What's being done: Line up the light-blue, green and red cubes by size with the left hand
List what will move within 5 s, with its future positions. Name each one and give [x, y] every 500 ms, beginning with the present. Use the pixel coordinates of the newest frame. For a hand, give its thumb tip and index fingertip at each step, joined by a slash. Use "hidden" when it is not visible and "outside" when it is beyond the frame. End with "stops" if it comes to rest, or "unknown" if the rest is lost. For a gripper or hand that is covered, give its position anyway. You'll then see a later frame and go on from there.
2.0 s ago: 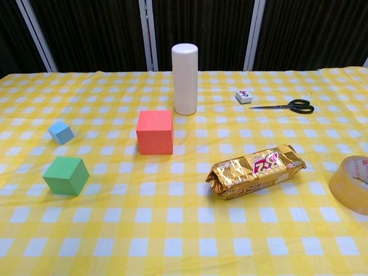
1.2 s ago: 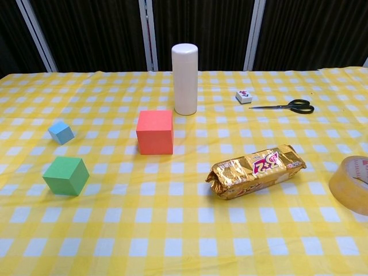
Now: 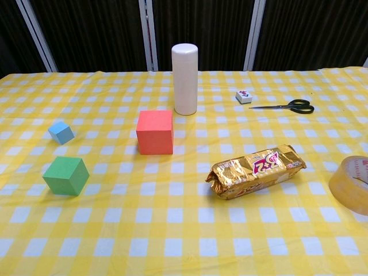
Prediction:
green cube: [66, 176] [66, 176] [66, 176] [66, 176] [66, 176] [66, 176] [65, 176] [62, 168] [55, 139] [40, 94] [76, 93]
left robot hand: outside [0, 138]/[16, 99] [14, 159]/[39, 122] [35, 176]/[59, 139] [43, 187]/[66, 152] [48, 188]/[68, 156] [49, 186]/[66, 158] [47, 175]/[62, 150] [39, 147]/[52, 122] [27, 103]/[35, 77] [64, 101]/[70, 77]

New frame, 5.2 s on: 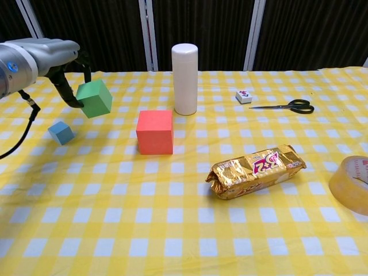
green cube: [94, 98] [97, 115] [113, 130] [120, 132] [127, 133] [131, 134] stops
left robot hand: [83, 106]/[88, 83] [86, 121]/[93, 100] [102, 136]/[108, 115] [110, 138]/[115, 117] [116, 139]/[123, 119] [120, 140]/[127, 120] [121, 141]/[127, 121] [122, 142]/[128, 122] [122, 143]/[129, 123] [122, 143]/[130, 122] [120, 132]/[127, 114]

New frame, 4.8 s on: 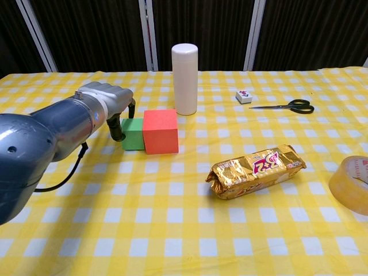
light-blue cube: hidden [61, 133] [61, 133] [61, 133] [61, 133] [61, 133] [59, 133] [54, 135] [52, 135] [47, 137] [51, 136]
left robot hand: [124, 137]/[131, 119] [112, 122]/[120, 103] [44, 119]/[60, 83] [26, 129]/[37, 99] [45, 141]/[54, 114] [54, 145]/[62, 118] [59, 150]/[67, 126] [54, 150]/[59, 129] [48, 150]/[59, 119] [35, 150]/[42, 125] [42, 150]/[49, 125]

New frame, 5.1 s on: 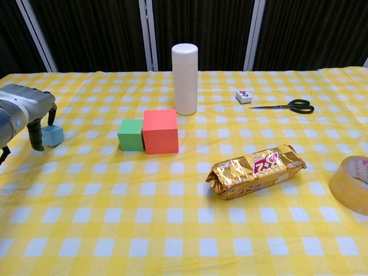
light-blue cube: [52, 136] [51, 138] [51, 138] [50, 138] [45, 140] [40, 143] [39, 144] [38, 144] [33, 145] [45, 136] [68, 123]
left robot hand: [43, 150]/[50, 125] [37, 140]/[43, 116] [48, 148]/[56, 119] [54, 155]/[59, 132] [45, 155]/[49, 131] [38, 157]/[43, 134] [31, 151]/[35, 132] [34, 151]/[39, 131] [31, 151]/[37, 134] [43, 142]/[49, 126] [67, 129]/[72, 113]

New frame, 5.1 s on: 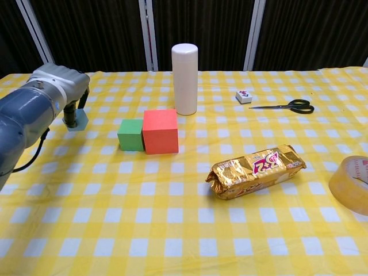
light-blue cube: [75, 120] [90, 125] [99, 131] [109, 136] [114, 137] [116, 137] [115, 139] [117, 139] stops
left robot hand: [74, 126]/[79, 109] [89, 131]/[95, 114] [97, 138]/[103, 121] [107, 143]/[114, 125] [114, 144]/[120, 127] [115, 145]/[122, 127] [114, 147]/[121, 129] [116, 148]/[122, 130] [117, 147]/[123, 129] [117, 143]/[123, 122] [104, 127]/[114, 101]

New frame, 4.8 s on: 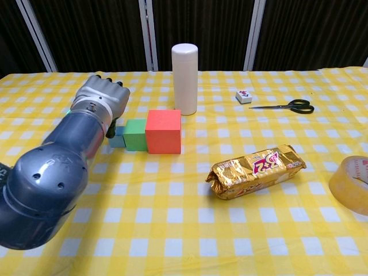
light-blue cube: [117, 137] [117, 137] [117, 137] [117, 137] [117, 137] [117, 137] [117, 137] [117, 137] [117, 137] [122, 137] [125, 137]
left robot hand: [112, 136]/[121, 113] [93, 114]/[104, 83] [17, 124]/[35, 79] outside outside outside [19, 148]/[37, 112] [55, 159]/[74, 125] [78, 168]/[97, 132] [92, 169]/[112, 134] [89, 166]/[109, 129]

